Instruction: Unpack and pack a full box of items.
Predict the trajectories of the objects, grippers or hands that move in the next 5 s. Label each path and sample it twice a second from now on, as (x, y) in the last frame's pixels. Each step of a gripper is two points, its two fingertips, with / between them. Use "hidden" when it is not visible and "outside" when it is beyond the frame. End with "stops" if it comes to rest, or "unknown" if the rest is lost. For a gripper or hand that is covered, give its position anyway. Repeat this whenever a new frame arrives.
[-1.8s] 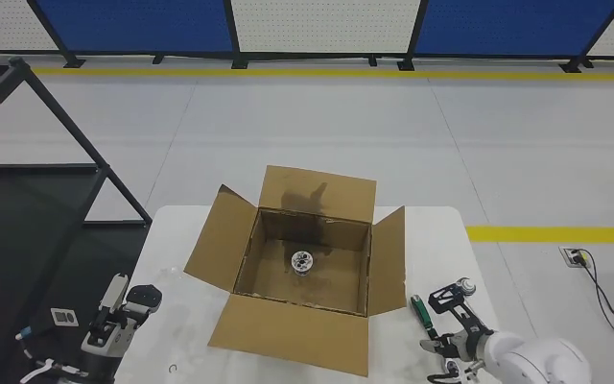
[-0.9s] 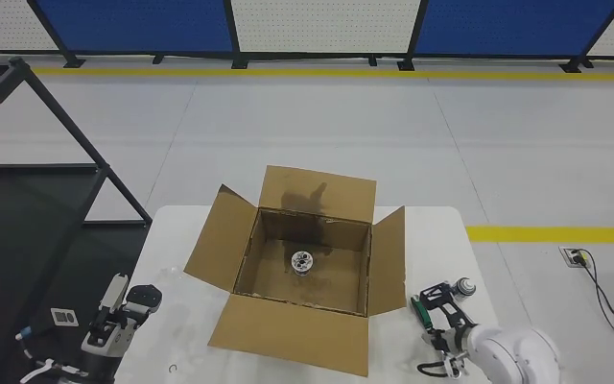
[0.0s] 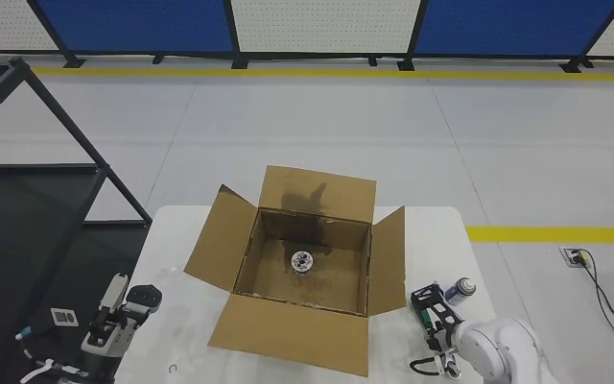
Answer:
green-handled wrench: (433, 334) (434, 334) (456, 324) (467, 320) (460, 309) (432, 288) (404, 268) (356, 252) (318, 246) (317, 249) (321, 257)
robot's right gripper: (423, 340)/(442, 331) (432, 337)/(433, 336) (451, 327)/(453, 326) (463, 316)/(465, 315) (462, 311)/(463, 310) (409, 275)/(410, 274) (385, 261)/(387, 260) (346, 258)/(348, 257) (310, 244)/(312, 243) (311, 247)/(312, 246) (313, 250)/(315, 249)

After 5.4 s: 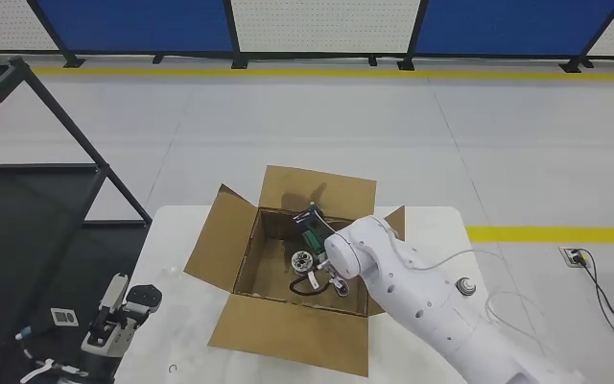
green-handled wrench: (324, 263) (328, 267) (331, 272) (332, 276) (329, 279) stops
robot's right gripper: (321, 260)/(323, 259) (326, 267)/(328, 266) (330, 276)/(332, 275) (332, 281)/(333, 281) (326, 286)/(341, 281) (321, 277)/(341, 271) (311, 272)/(358, 260) (306, 273)/(359, 253) (312, 260)/(365, 237) (421, 256)/(475, 249) (444, 285)/(501, 291)

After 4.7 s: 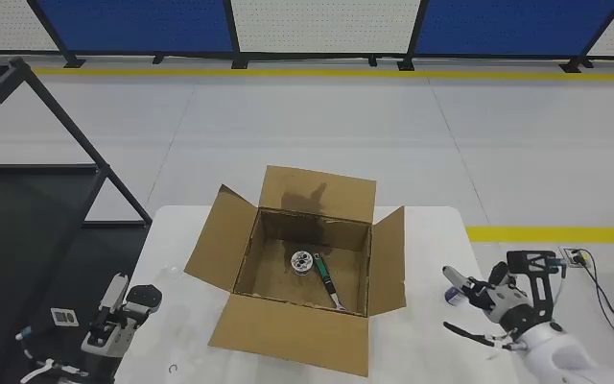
purple spray can: (460, 292) (460, 292) (460, 292) (461, 282) (465, 257) (422, 241) (343, 244) (293, 251) (278, 257) (274, 260) (272, 260)
robot's right gripper: (441, 269)/(498, 268) (440, 288)/(495, 295) (440, 286)/(492, 295) (455, 284)/(469, 286) (464, 255)/(479, 256) (412, 239)/(430, 232) (325, 246)/(340, 237) (273, 263)/(286, 254) (272, 265)/(285, 255) (264, 257)/(274, 247) (268, 261)/(277, 251)

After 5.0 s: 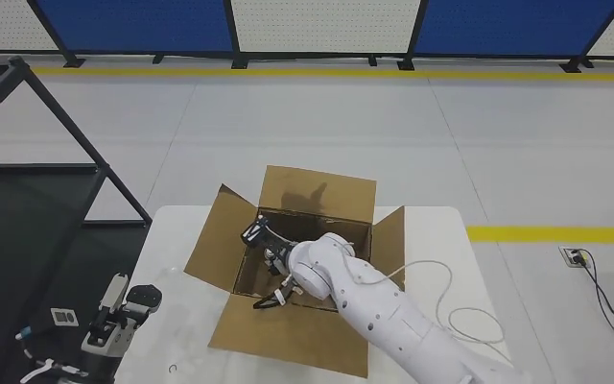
purple spray can: (272, 260) (272, 267) (277, 266) (278, 266) (278, 266) (278, 266) (278, 266) (278, 266) (280, 270) (279, 276) (279, 276)
robot's left gripper: (151, 289)/(119, 277) (151, 289)/(119, 276) (151, 289)/(119, 277) (151, 289)/(119, 277) (152, 290)/(126, 280) (159, 303)/(150, 301) (170, 280)/(183, 268) (191, 272)/(202, 264) (198, 279)/(198, 279) (198, 297)/(199, 297) (173, 298)/(154, 291)
robot's right gripper: (268, 261)/(277, 251) (267, 270)/(276, 260) (258, 279)/(288, 246) (249, 265)/(289, 225) (258, 273)/(304, 226) (260, 266)/(310, 224) (292, 273)/(349, 235) (309, 279)/(366, 244) (310, 275)/(367, 242) (310, 276)/(366, 243) (364, 249)/(409, 236)

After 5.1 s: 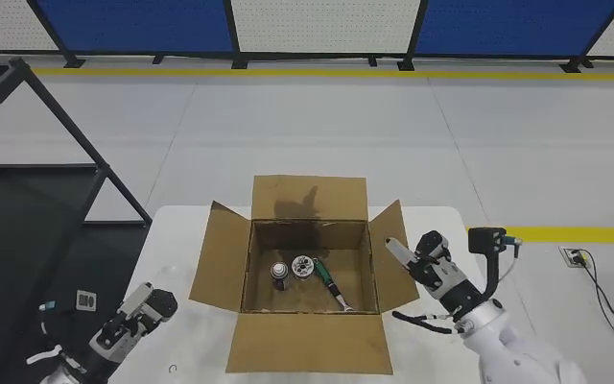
robot's left gripper: (170, 296)/(146, 286) (169, 295)/(142, 279) (195, 284)/(177, 257) (233, 281)/(225, 252) (240, 279)/(236, 249) (262, 283)/(274, 250) (267, 286)/(282, 252) (267, 289)/(283, 254) (265, 284)/(278, 251) (258, 281)/(268, 251) (238, 254)/(240, 218)
robot's right gripper: (385, 242)/(425, 236) (396, 240)/(432, 240) (384, 249)/(409, 254) (328, 255)/(356, 257) (327, 254)/(355, 257) (305, 256)/(337, 262) (302, 263)/(337, 269) (301, 264)/(338, 270) (309, 261)/(341, 265) (322, 262)/(345, 266) (342, 263)/(354, 269)

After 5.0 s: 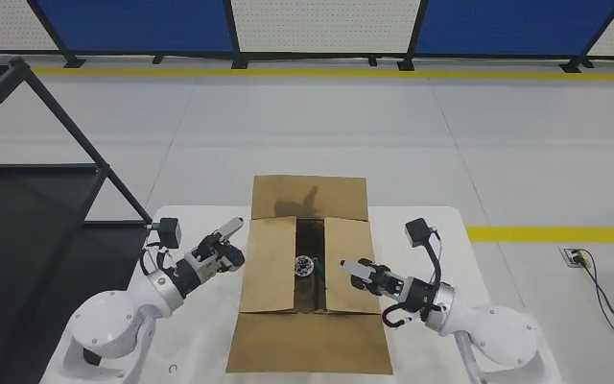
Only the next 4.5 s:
robot's left gripper: (238, 254)/(240, 218) (227, 234)/(240, 199) (222, 226)/(231, 189) (225, 202)/(242, 172) (225, 203)/(244, 175) (238, 200)/(265, 182) (250, 196)/(272, 185) (254, 194)/(269, 190) (252, 193)/(266, 197) (251, 193)/(263, 207)
robot's right gripper: (342, 263)/(354, 269) (384, 308)/(393, 314) (385, 310)/(392, 315) (427, 330)/(421, 340) (428, 330)/(422, 340) (434, 345)/(428, 357) (424, 375)/outside outside (376, 381)/outside (368, 342)/(369, 352)

